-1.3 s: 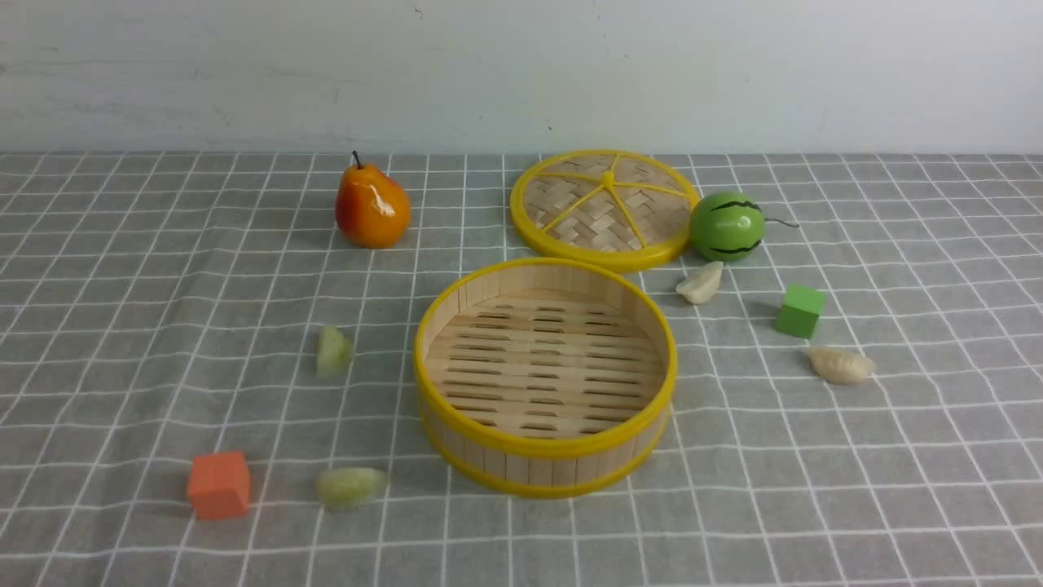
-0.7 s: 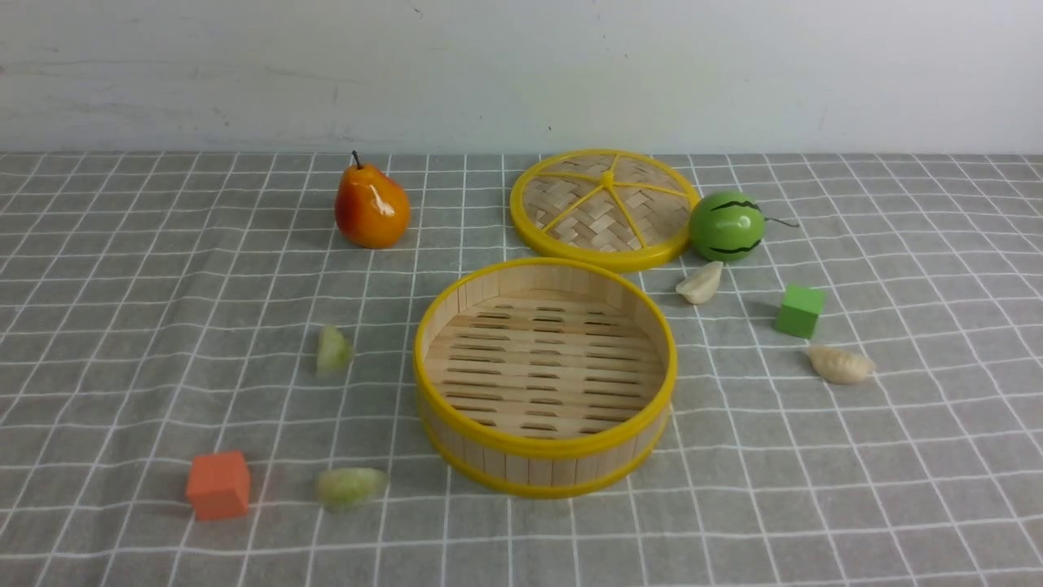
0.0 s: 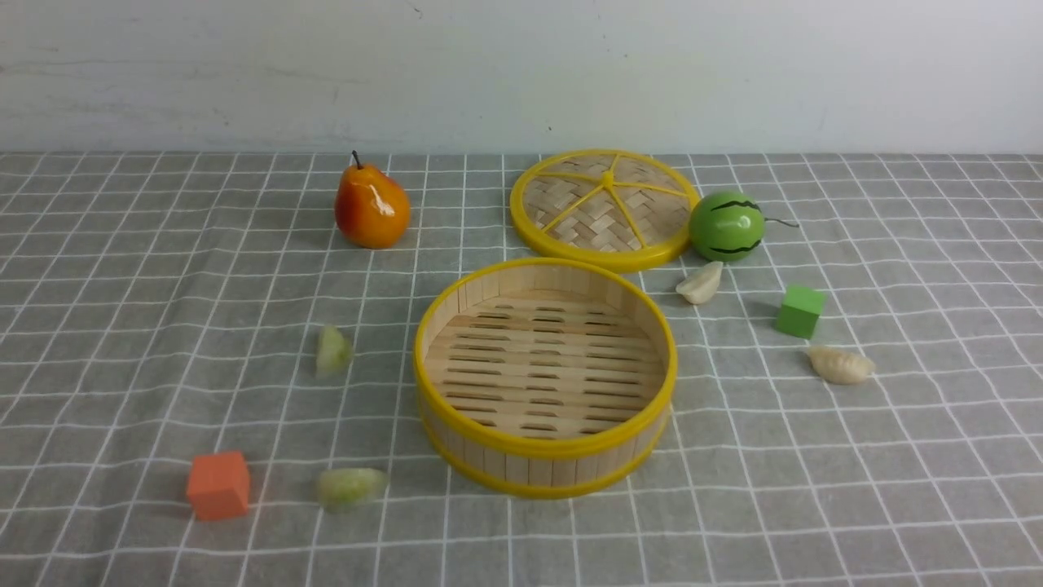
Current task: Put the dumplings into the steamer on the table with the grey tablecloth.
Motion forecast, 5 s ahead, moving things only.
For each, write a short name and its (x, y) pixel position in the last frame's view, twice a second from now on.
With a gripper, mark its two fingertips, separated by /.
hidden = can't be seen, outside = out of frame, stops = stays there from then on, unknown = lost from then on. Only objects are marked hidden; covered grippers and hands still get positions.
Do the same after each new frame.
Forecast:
pale green dumpling: (334, 351) (334, 351) (334, 351) (334, 351) (333, 350) (331, 349) (415, 329) (482, 311) (492, 305) (492, 305) hidden
pale green dumpling: (350, 486) (350, 486) (350, 486) (350, 486) (350, 486) (350, 486) (350, 486) (350, 486) (350, 486) (346, 483) (456, 373)
robot's left gripper: outside outside outside (197, 360)/(199, 360) (334, 303)/(361, 300) (322, 352)/(348, 349) (469, 259)/(498, 257) (433, 292)/(495, 297) (359, 416)/(412, 454) (350, 491)/(367, 505) (476, 308)/(499, 314)
robot's right gripper: outside outside outside (959, 547)/(961, 546) outside (853, 578)/(856, 576) (845, 569)/(850, 566) (842, 570)/(849, 567) (842, 570)/(849, 566) (841, 571)/(849, 568) (836, 561)/(843, 558)

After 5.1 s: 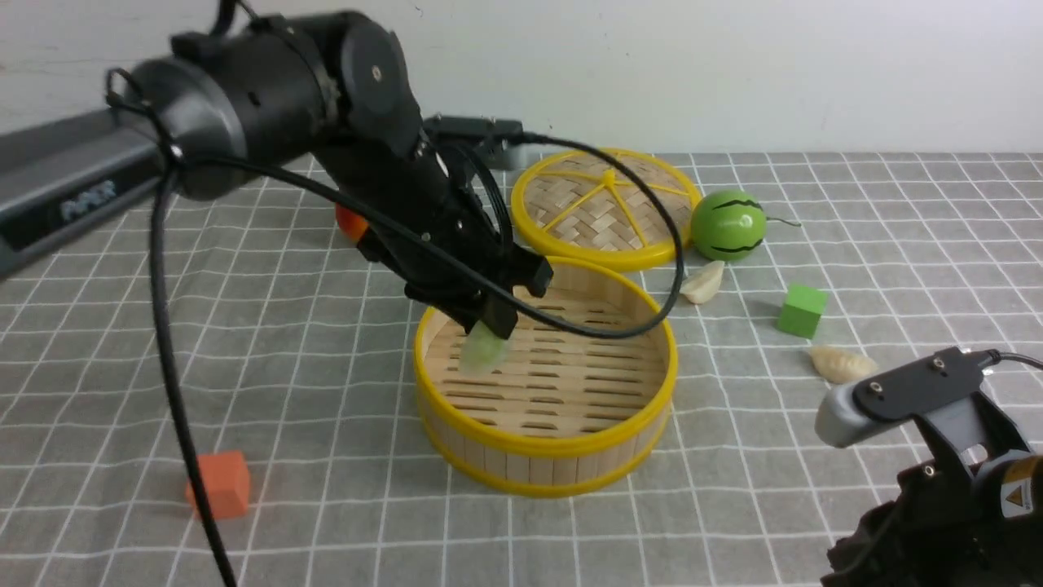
pale green dumpling: (484, 346) (488, 363) (491, 379) (494, 393) stops
white dumpling: (701, 284) (701, 284) (701, 284) (702, 280) (707, 262) (672, 274) (612, 308) (574, 326) stops
robot's left gripper: (486, 322)/(508, 328) (476, 346)/(520, 357) (395, 246)/(399, 247) (132, 386)/(132, 386) outside outside (2, 492)/(2, 492) (11, 488)/(11, 488) (19, 479)/(20, 479) stops
robot's right gripper: (835, 564)/(842, 561) (782, 455)/(810, 445) (711, 278)/(759, 279) (692, 276)/(734, 287) (700, 287)/(721, 289) (618, 277)/(639, 271) (572, 340)/(599, 327) (786, 293)/(839, 267) (821, 370)/(857, 352) (840, 367)/(846, 364) (804, 380)/(835, 369)

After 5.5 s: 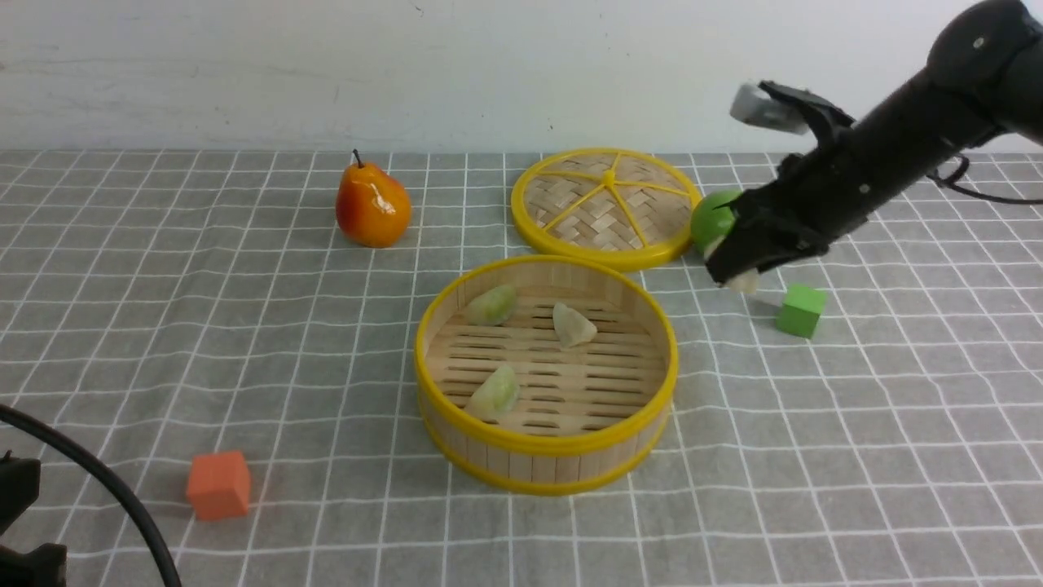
cream dumpling: (733, 271) (625, 358) (592, 383) stops
robot's left gripper: (17, 477)/(23, 478) (21, 479)/(28, 480) (20, 479)/(31, 481) (20, 479)/(32, 481) (18, 479)/(33, 481) (17, 481)/(35, 483) (15, 483)/(37, 486) (14, 484)/(39, 487) (14, 484)/(39, 487) (13, 484)/(40, 487) (16, 514)/(46, 518)
robot's right gripper: (717, 279)/(733, 278) (582, 391)/(600, 376) (607, 252)/(639, 234) (862, 102)/(862, 102) (881, 474)/(882, 473) (929, 570)/(931, 569) outside outside outside outside outside

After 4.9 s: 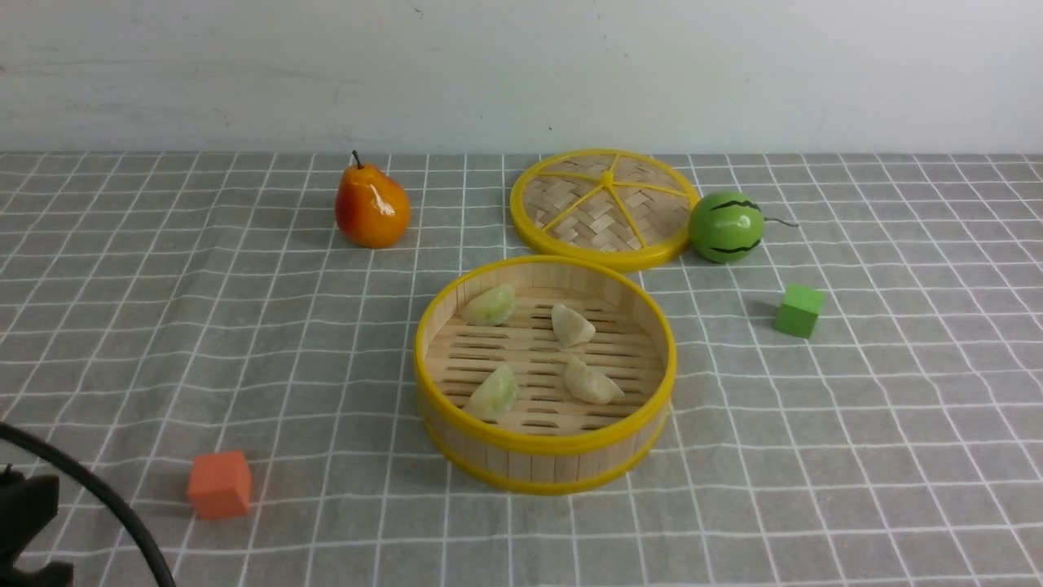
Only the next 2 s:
robot's left gripper: (14, 489)/(43, 493) outside outside stops

